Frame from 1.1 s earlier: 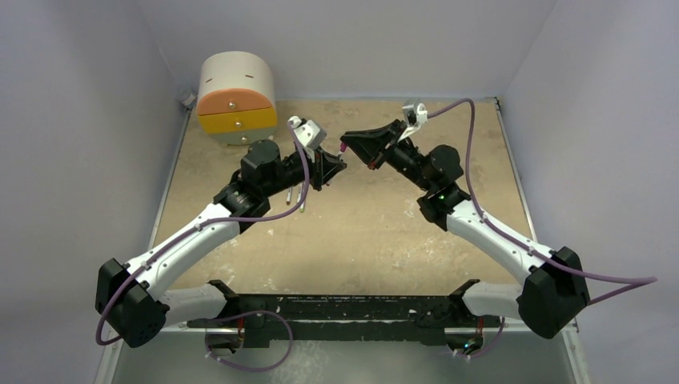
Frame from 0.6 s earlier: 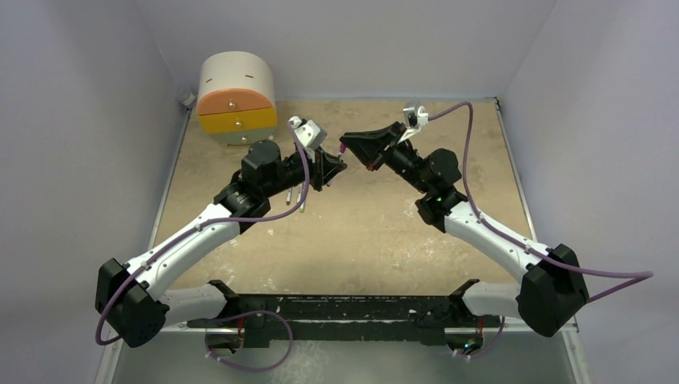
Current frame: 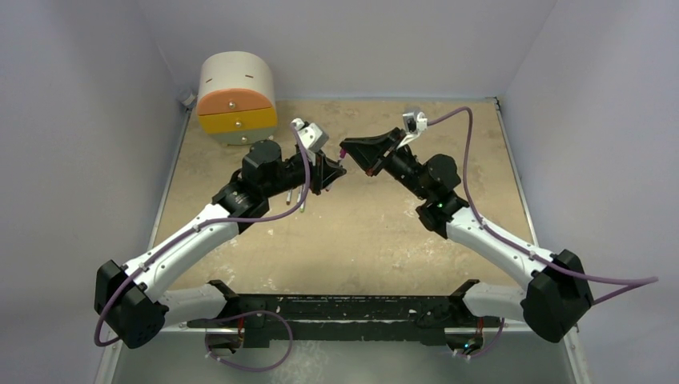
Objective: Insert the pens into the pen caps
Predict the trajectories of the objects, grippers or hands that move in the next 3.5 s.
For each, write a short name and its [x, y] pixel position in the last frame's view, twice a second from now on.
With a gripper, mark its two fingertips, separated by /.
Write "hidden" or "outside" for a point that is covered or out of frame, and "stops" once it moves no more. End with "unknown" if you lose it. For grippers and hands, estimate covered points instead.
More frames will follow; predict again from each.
magenta pen cap: [343, 153] [343, 154] [338, 153] hidden hidden hidden hidden [317, 170]
white pen with magenta tip: [334, 174] [335, 175] [330, 174] [322, 173] [317, 183] stops
robot's left gripper: [343, 165]/[345, 167] [348, 174]/[350, 176] [343, 177]/[344, 178] [313, 173]/[315, 173] [316, 182]/[317, 183] [313, 183]/[316, 184] [310, 183]/[316, 183] [319, 144]/[332, 144]
robot's right gripper: [340, 145]/[340, 145] [345, 147]/[345, 146] [341, 150]/[348, 143] [365, 152]/[374, 148] [362, 158]/[371, 155] [361, 159]/[370, 156] stops

